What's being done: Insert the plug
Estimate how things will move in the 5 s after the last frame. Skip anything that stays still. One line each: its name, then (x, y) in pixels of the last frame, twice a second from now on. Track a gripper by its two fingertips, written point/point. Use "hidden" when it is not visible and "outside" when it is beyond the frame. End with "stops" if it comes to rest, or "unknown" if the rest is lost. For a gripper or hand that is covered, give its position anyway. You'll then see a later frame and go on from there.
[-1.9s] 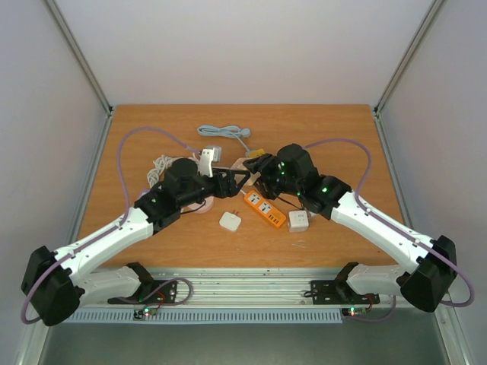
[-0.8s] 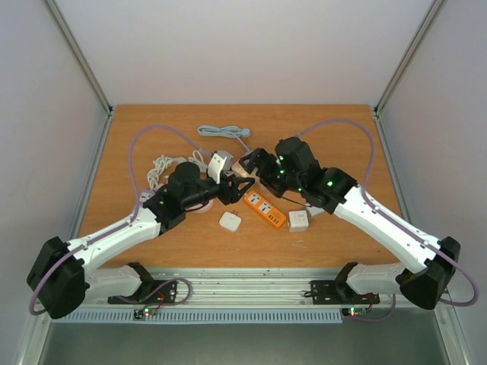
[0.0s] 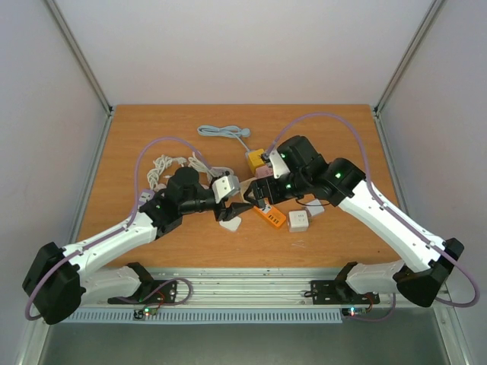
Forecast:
beige cube adapter: (251, 189) (249, 190) (249, 189) (250, 189) (255, 188) (264, 158) (265, 144) (263, 149) stops
robot's left gripper: (247, 186)/(252, 204) (247, 187)/(252, 205) (245, 183)/(252, 201) (247, 182)/(253, 200) (245, 184)/(252, 203) (205, 148)/(233, 163) (169, 161)/(199, 170) (167, 163)/(198, 172) stops
robot's right gripper: (246, 202)/(264, 184) (239, 204)/(257, 189) (243, 196)/(258, 187) (243, 196)/(258, 187) (243, 196)/(258, 189) (263, 152)/(279, 144) (258, 145)/(270, 136) (257, 152)/(269, 144) (257, 152)/(269, 144) (257, 151)/(269, 143) (256, 148)/(269, 140)

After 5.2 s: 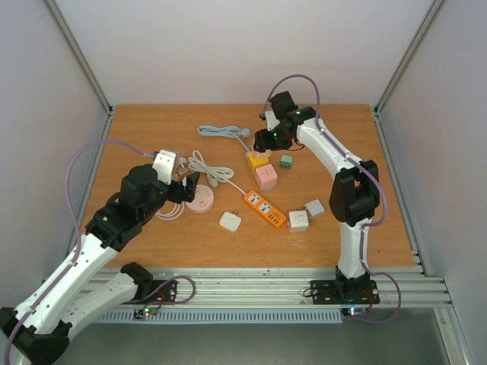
robot's left gripper: (166, 164)/(197, 173) (166, 164)/(197, 173) (166, 164)/(197, 173) (166, 164)/(197, 173) (166, 164)/(197, 173) (166, 164)/(197, 173) (167, 164)/(197, 174) (167, 164)/(198, 174) (171, 165)/(200, 175) (183, 167)/(209, 176) (184, 169)/(210, 176)
robot's right gripper: (255, 149)/(268, 142) (257, 151)/(269, 143) (256, 152)/(269, 144) (255, 154)/(267, 146) (255, 159)/(267, 150) (255, 161)/(267, 151) (255, 157)/(268, 148) (254, 157)/(276, 142) (286, 192)/(312, 181) (289, 221)/(312, 214) (287, 220)/(303, 216)

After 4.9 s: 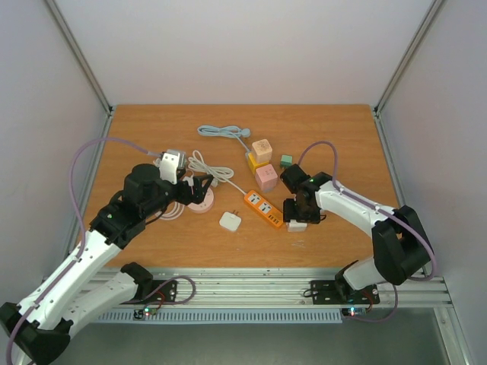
white cube adapter with picture: (297, 221) (295, 218) (259, 200) (243, 182) (243, 173) (242, 175) (243, 178) (239, 181) (237, 173) (237, 173) (236, 178)
robot's left gripper: (184, 169)/(210, 176) (185, 169)/(211, 177) (195, 174)/(218, 181) (216, 174)/(229, 187) (226, 157)/(235, 190) (235, 159)/(242, 192) (236, 164)/(239, 201) (240, 173)/(239, 196) (234, 162)/(240, 183) (229, 168)/(237, 187) (232, 174)/(238, 192)
robot's right gripper: (287, 221)/(304, 216) (285, 219)/(301, 213) (259, 202)/(270, 195) (243, 180)/(251, 178) (245, 167)/(249, 170) (248, 176)/(252, 178) (250, 180)/(253, 179) (248, 185)/(249, 184) (250, 185)/(263, 179) (238, 190)/(256, 176) (227, 188)/(244, 177)

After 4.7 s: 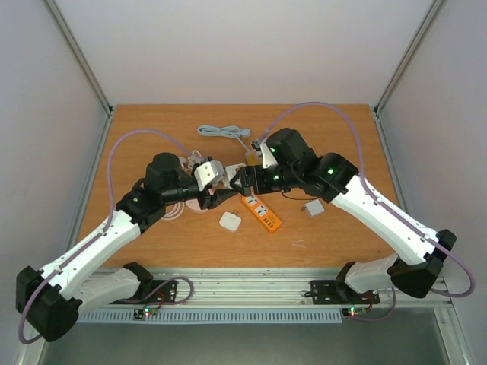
white cube adapter with picture: (237, 176) (235, 179) (252, 171) (272, 162) stops
robot's left gripper: (230, 172)/(237, 190) (231, 175)/(238, 192) (218, 161)/(236, 186) (174, 150)/(204, 158) (169, 154)/(200, 167) stops
robot's right gripper: (231, 189)/(251, 175) (228, 186)/(243, 178) (241, 178)/(257, 168) (272, 164)/(287, 155) (267, 165)/(280, 158) stops

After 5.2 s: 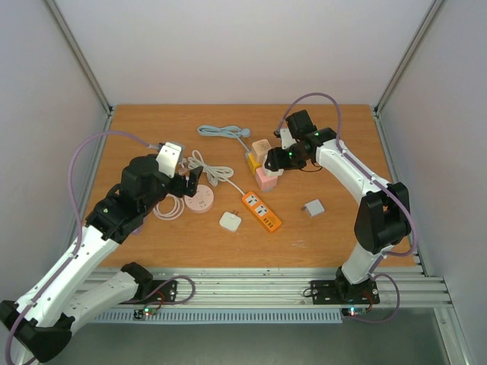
robot's right gripper: (266, 168)/(279, 160) (265, 166)/(278, 159) (265, 166)/(278, 159) (265, 168)/(277, 160) (264, 169)/(276, 161) (263, 173)/(276, 164) (262, 173)/(276, 165) (262, 174)/(275, 164) (259, 172)/(272, 162) (258, 167)/(272, 158) (272, 168)/(298, 157)

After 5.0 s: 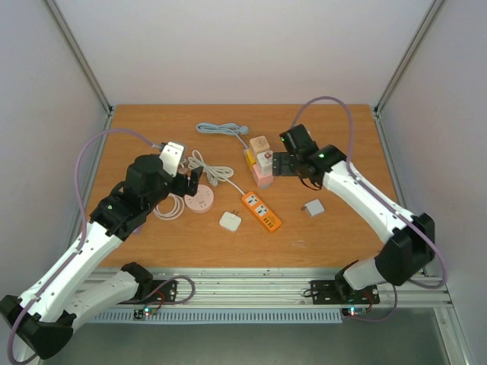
light grey charger plug: (314, 208) (314, 208) (314, 208) (314, 208) hidden (259, 187) (245, 187) (232, 187) (224, 184) (202, 180) (200, 180)
robot's left gripper: (169, 156)/(200, 168) (166, 156)/(197, 167) (167, 156)/(198, 167) (170, 157)/(200, 168) (178, 157)/(207, 168) (201, 165)/(224, 170) (220, 177)/(239, 180) (229, 189)/(237, 188) (217, 184)/(224, 183) (180, 175)/(188, 172) (184, 181)/(191, 179)
robot's right gripper: (277, 167)/(305, 157) (304, 189)/(334, 191) (303, 204)/(326, 210) (303, 205)/(325, 213) (305, 202)/(319, 206) (274, 194)/(289, 192) (235, 198)/(243, 185) (228, 202)/(233, 187) (230, 201)/(240, 177) (252, 195)/(272, 178) (261, 197)/(283, 181)

